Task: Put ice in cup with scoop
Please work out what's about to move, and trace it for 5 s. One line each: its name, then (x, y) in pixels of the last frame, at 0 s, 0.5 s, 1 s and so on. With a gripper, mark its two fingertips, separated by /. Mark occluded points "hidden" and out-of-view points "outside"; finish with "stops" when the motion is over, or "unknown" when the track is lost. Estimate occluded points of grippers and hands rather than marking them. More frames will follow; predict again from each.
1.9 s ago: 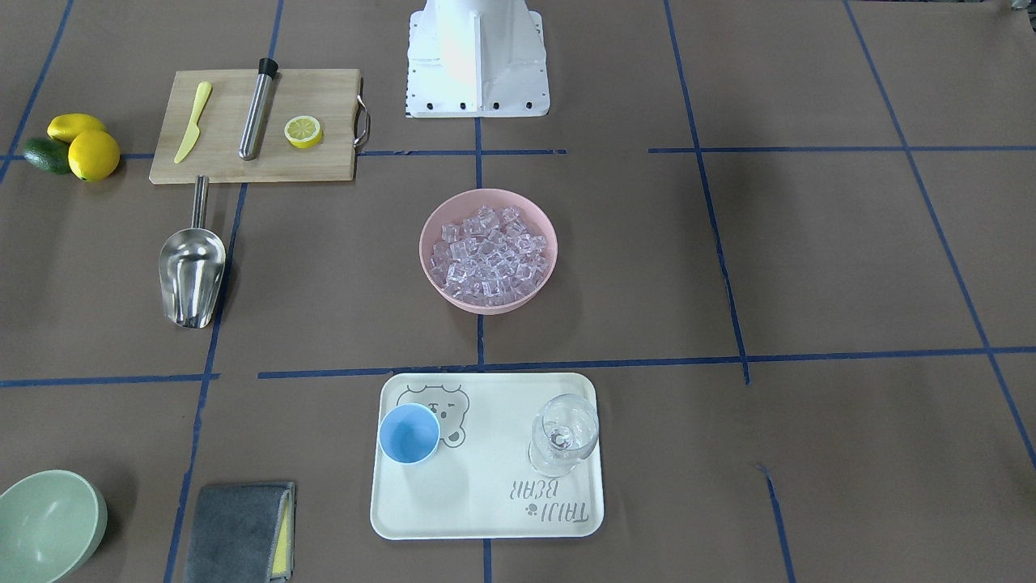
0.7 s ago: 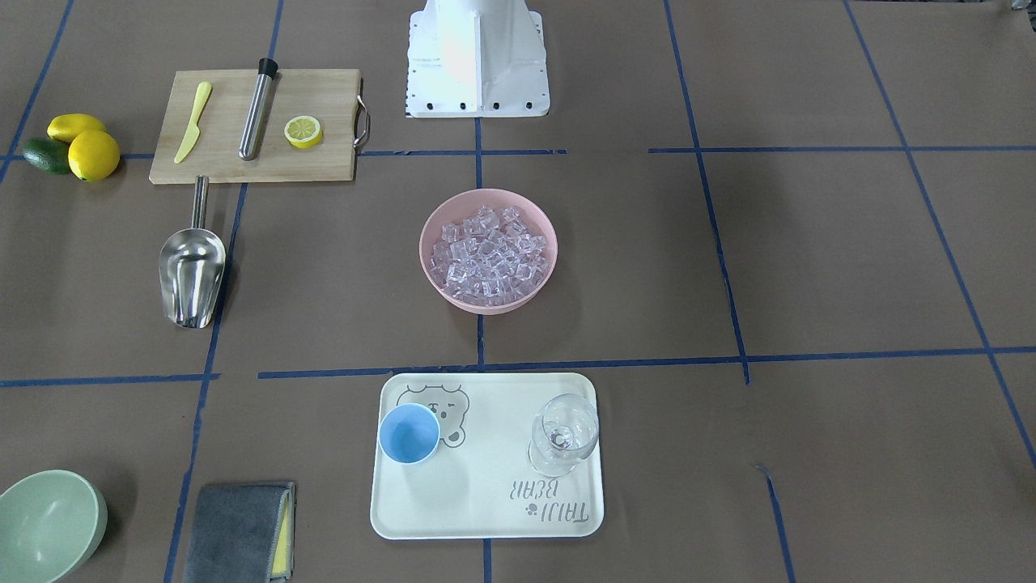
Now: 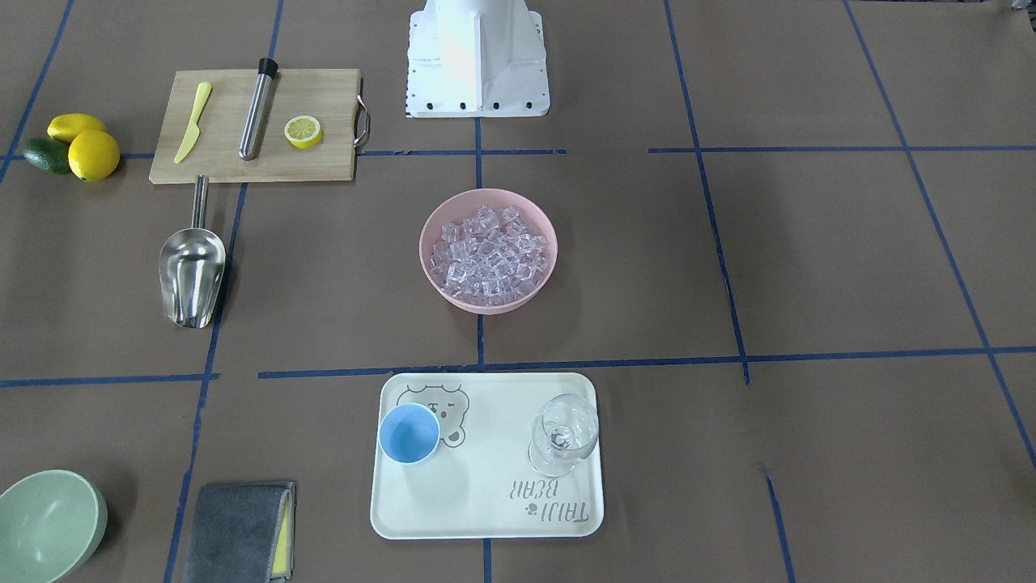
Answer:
robot's left gripper: outside (1003, 315)/(929, 270) (783, 303)/(746, 249) (653, 297)/(636, 247) (595, 305)/(585, 258) (570, 306)/(560, 259) (563, 293)/(556, 246) stops
robot's right gripper: outside outside outside (11, 220)/outside (69, 226)/outside (129, 227)/(62, 241) (152, 219)/(90, 232) (205, 208)/(146, 216) (224, 204)/(171, 209) (223, 200)/(179, 204) (226, 196)/(193, 199)

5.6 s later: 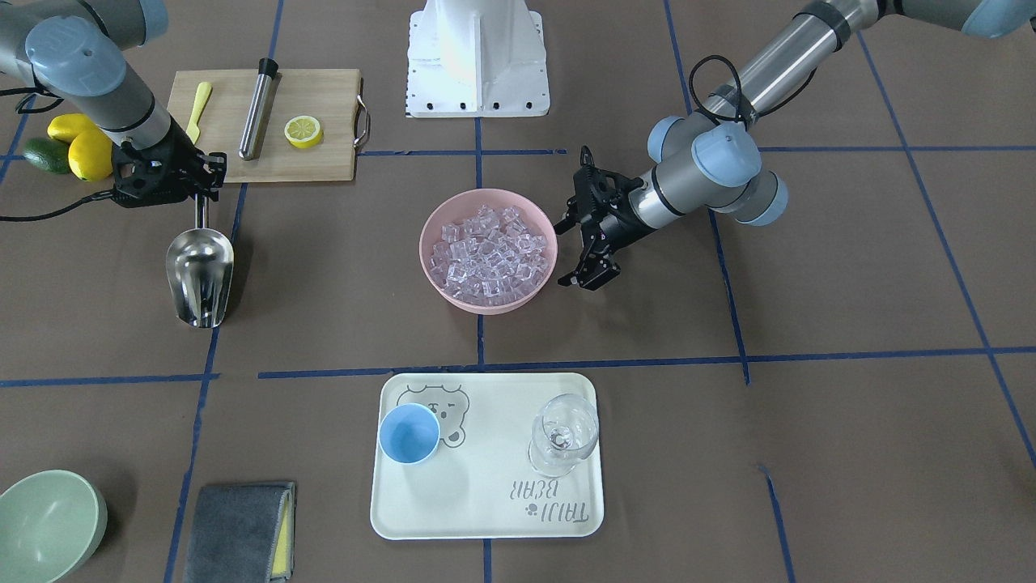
metal scoop: (199, 264) (244, 249) (288, 234) (331, 212) (373, 185) (408, 188) (424, 193) (423, 197) (423, 201) (432, 219) (441, 232)
robot's right gripper: (217, 197)/(204, 199) (206, 195)/(192, 199) (233, 183)/(219, 189) (297, 135)/(282, 141) (325, 108)/(312, 114) (350, 112)/(338, 119) (361, 105)/(350, 113) (355, 105)/(345, 114) (363, 125)/(354, 134) (374, 152)/(365, 161) (383, 174)/(374, 184)

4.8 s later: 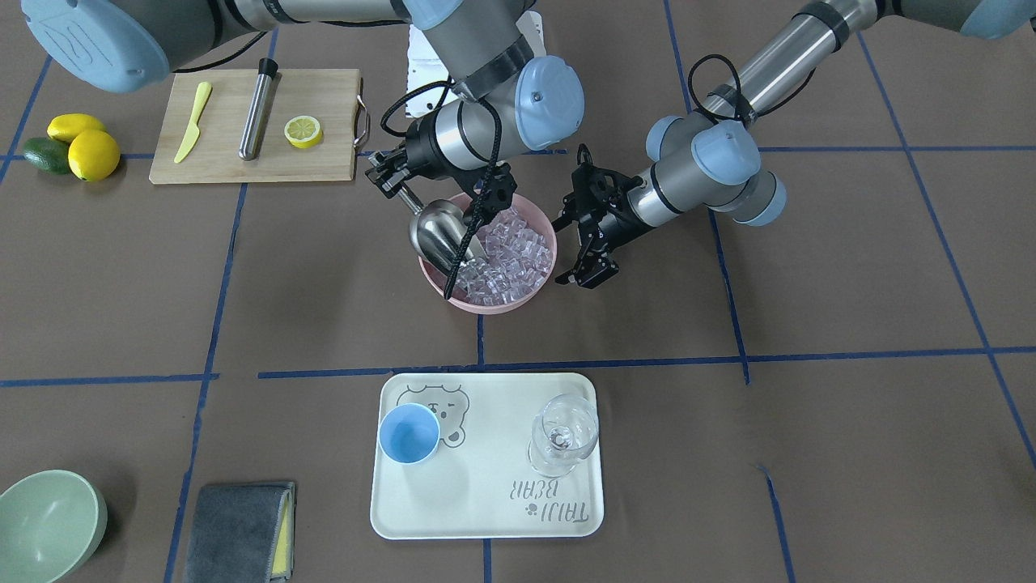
metal scoop: (437, 230) (447, 234) (458, 239) (461, 237) (464, 232) (472, 226) (470, 226) (436, 242) (403, 258) (381, 298) (359, 337)
clear ice cubes: (487, 254) (494, 258) (501, 262) (505, 258) (508, 251) (505, 243) (496, 241) (461, 261) (427, 281) (409, 322) (391, 364)
robot's right gripper: (380, 167)/(371, 176) (391, 186)/(384, 195) (387, 194)/(380, 203) (380, 194)/(373, 203) (391, 203)/(384, 212) (391, 204)/(385, 213) (395, 198)/(389, 207) (380, 202)/(372, 212) (337, 205)/(325, 215) (299, 229)/(285, 237) (295, 278)/(280, 287)

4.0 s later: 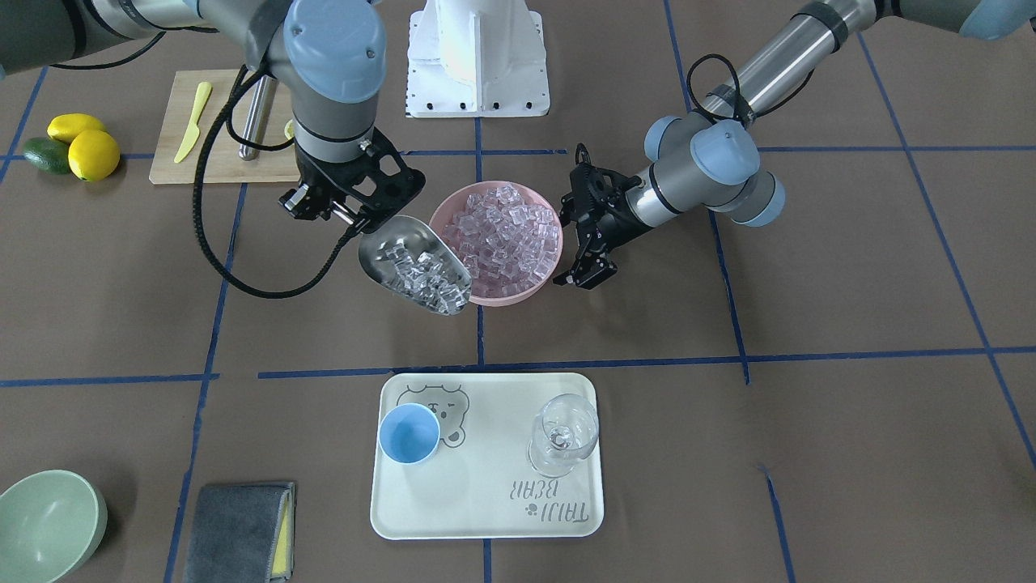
metal scoop: (403, 258) (381, 297) (359, 336) (337, 375) (328, 365) (319, 354) (313, 349) (309, 351) (296, 359) (266, 357) (170, 311)
clear ice cubes: (427, 280) (409, 321) (391, 363) (373, 404) (389, 416) (406, 427) (415, 434) stops
robot's right gripper: (338, 205)/(327, 215) (300, 228)/(285, 236) (296, 277)/(281, 286) (262, 283)/(248, 293) (240, 267)/(226, 278) (226, 258)/(212, 270) (217, 255)/(203, 268) (215, 255)/(201, 268) (213, 255)/(199, 268) (190, 256)/(172, 268) (124, 228)/(103, 235)

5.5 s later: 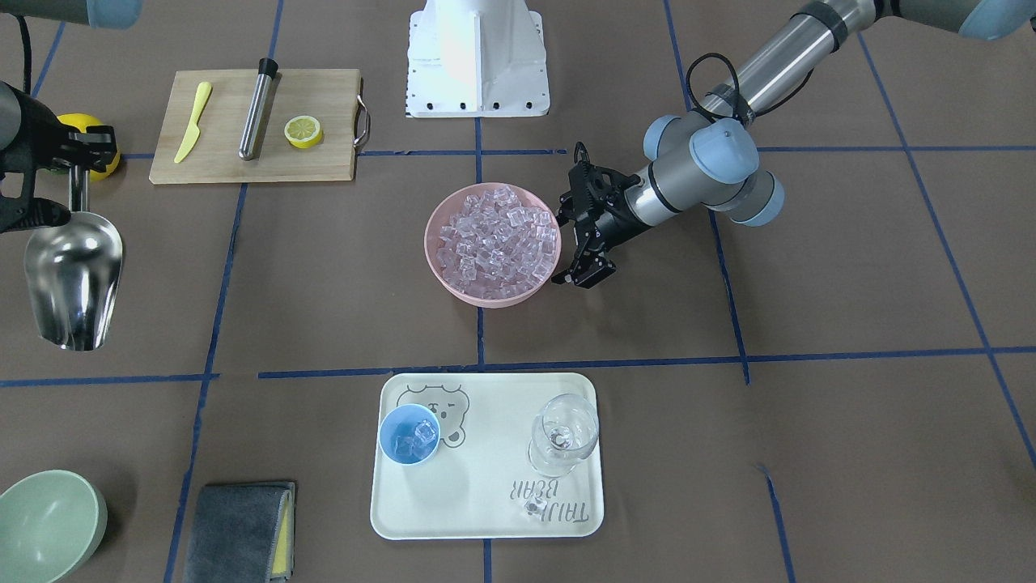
metal scoop: (74, 266) (102, 256) (130, 248) (165, 255) (194, 261) stops
robot's left gripper: (554, 288)/(546, 240) (552, 287)/(544, 239) (550, 287)/(543, 239) (550, 288)/(543, 239) (550, 288)/(543, 239) (549, 288)/(541, 239) (550, 289)/(542, 240) (555, 292)/(547, 244) (586, 310)/(573, 261) (690, 355)/(661, 303) (868, 415)/(815, 360)
robot's right gripper: (102, 164)/(83, 166) (122, 159)/(106, 160) (172, 175)/(158, 174) (200, 186)/(187, 185) (223, 195)/(209, 195) (235, 207)/(183, 209) (176, 254)/(107, 259) outside outside outside outside

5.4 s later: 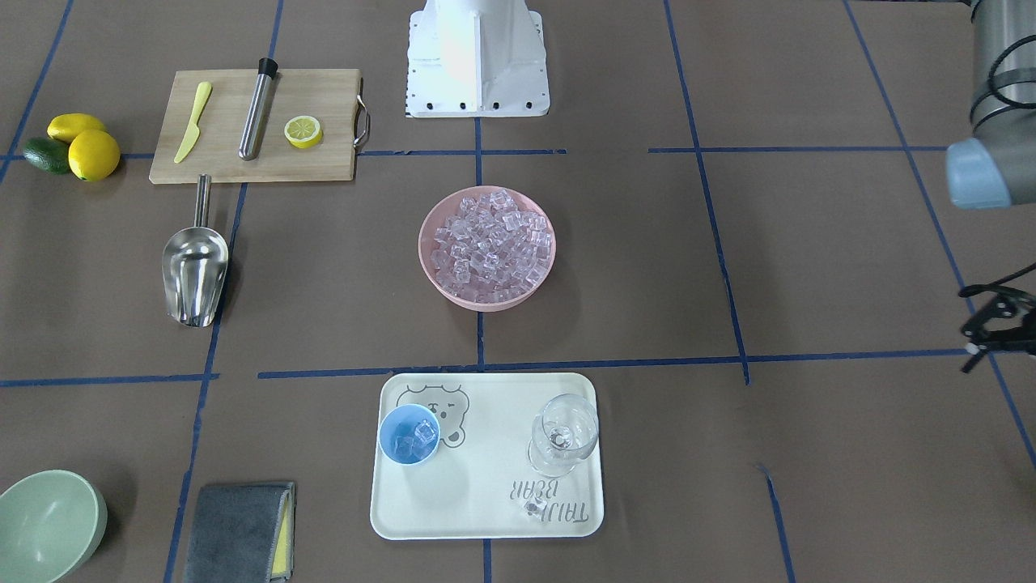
robot's left gripper: outside/(961, 373) outside outside outside outside outside outside outside outside stops

